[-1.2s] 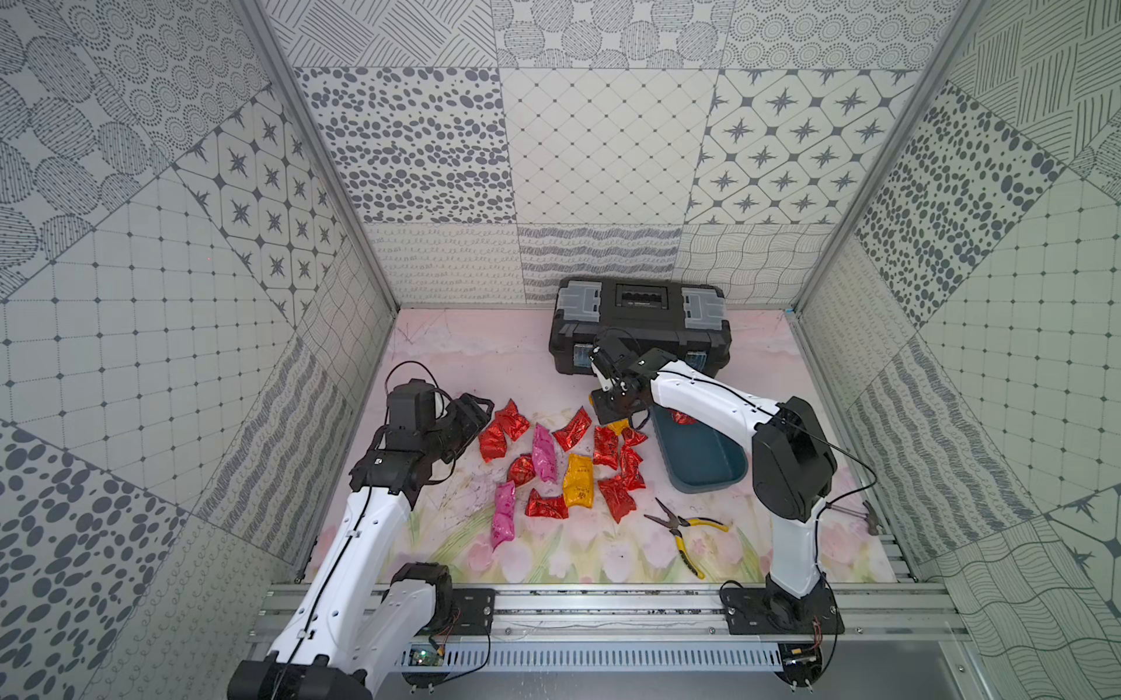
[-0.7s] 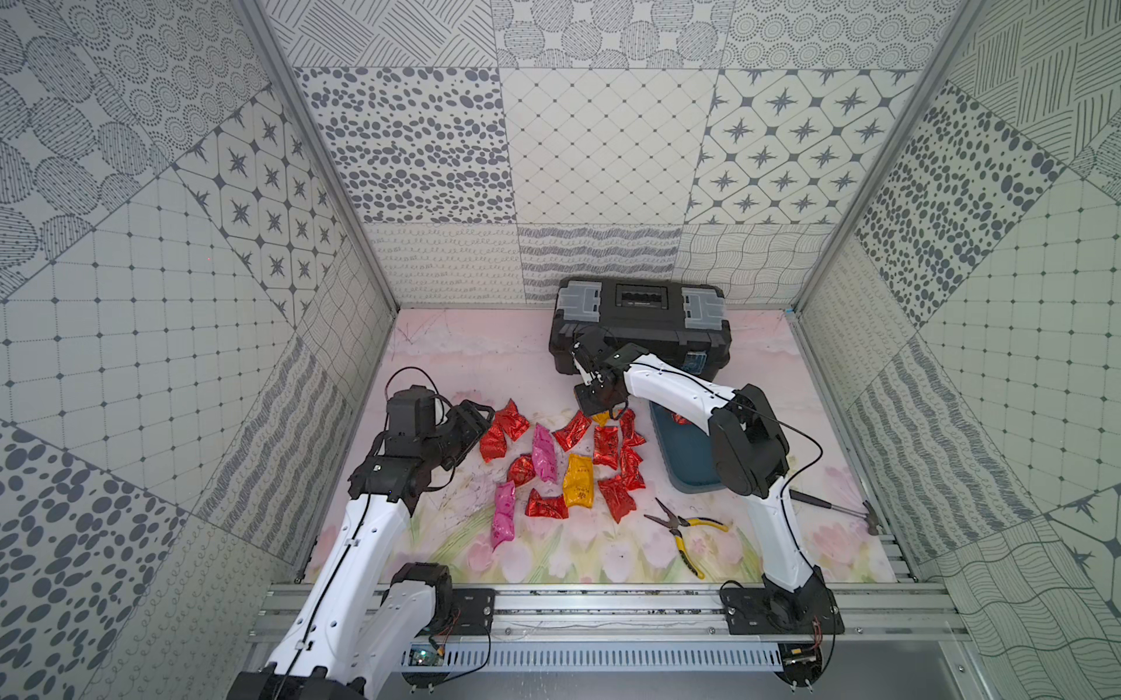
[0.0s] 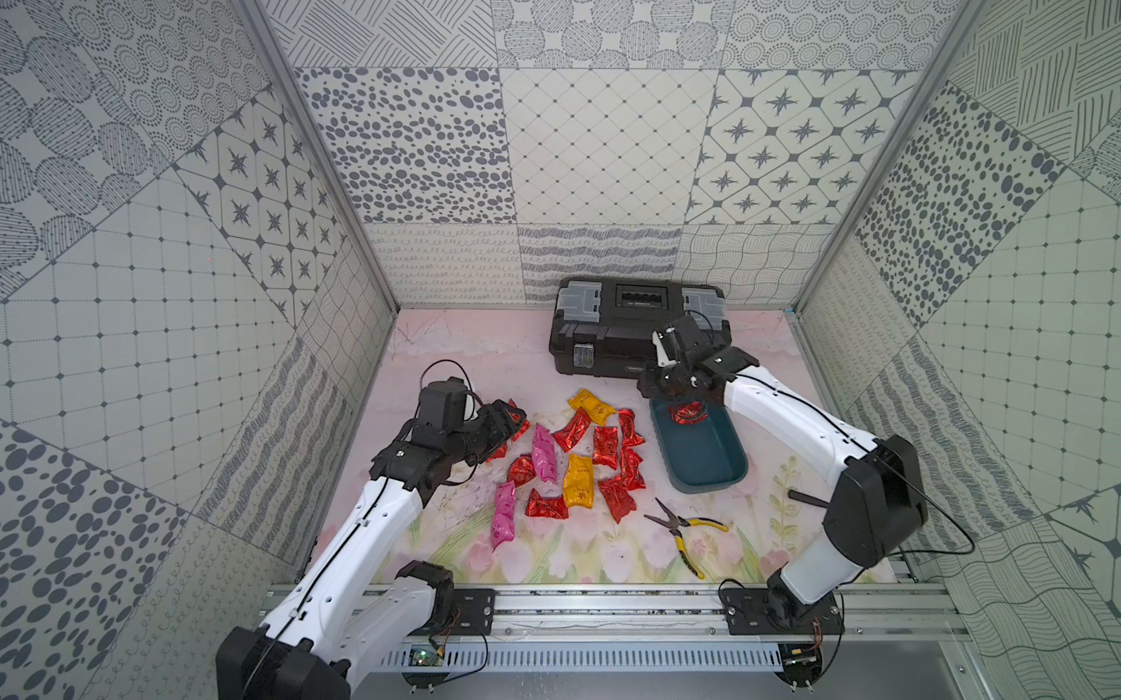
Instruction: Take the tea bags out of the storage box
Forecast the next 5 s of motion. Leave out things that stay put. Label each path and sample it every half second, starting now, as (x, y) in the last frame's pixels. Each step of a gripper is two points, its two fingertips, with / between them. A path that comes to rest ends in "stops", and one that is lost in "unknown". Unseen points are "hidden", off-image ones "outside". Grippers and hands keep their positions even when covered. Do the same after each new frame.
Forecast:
robot's left gripper: (503, 433)/(524, 414) (563, 438)/(587, 425) (571, 433)/(596, 421) (571, 430)/(596, 417) (570, 429)/(595, 416) (569, 428)/(594, 415) (568, 431)/(592, 418) (561, 432)/(585, 419) (558, 435)/(582, 421) stops
robot's right gripper: (639, 385)/(652, 387) (683, 411)/(697, 423) (682, 406)/(692, 417) (685, 406)/(688, 408) (683, 396)/(695, 410) (688, 399)/(703, 413) (694, 414)/(710, 428) (693, 424)/(694, 425) (696, 407)/(709, 418) (690, 413)/(705, 424) (698, 412)/(698, 412)

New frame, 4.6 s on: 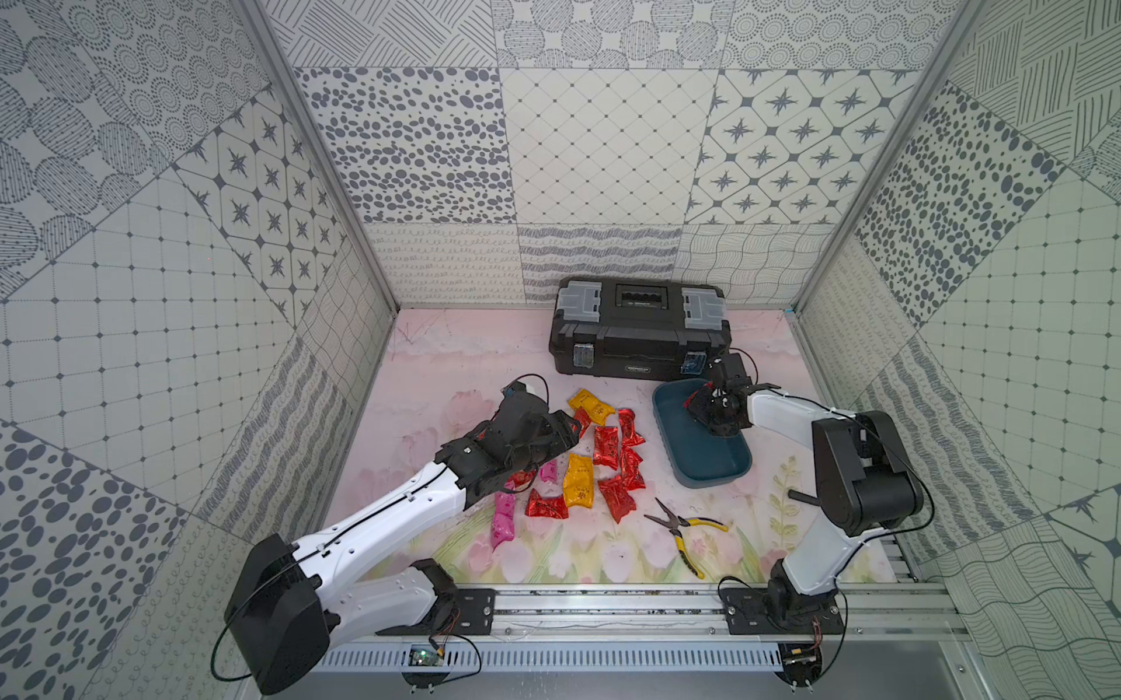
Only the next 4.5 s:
red tea bag: (697, 404) (697, 406) (696, 407) (694, 408) (694, 404) (660, 456) (626, 508) (613, 528) stops
robot's left gripper: (555, 439)/(579, 424) (555, 439)/(579, 425) (560, 440)/(584, 425) (563, 440)/(587, 425) (562, 439)/(586, 423) (560, 443)/(585, 426) (539, 466)/(562, 447) (513, 476)/(534, 452) (479, 452)/(508, 425) (438, 434)/(479, 416)
robot's right gripper: (692, 412)/(702, 421) (699, 408)/(699, 408) (702, 401)/(715, 410) (695, 404)/(715, 423) (700, 396)/(700, 397) (684, 393)/(685, 394) (619, 503)/(620, 503) (604, 533)/(620, 524) (695, 411)/(739, 416) (737, 411)/(779, 420)

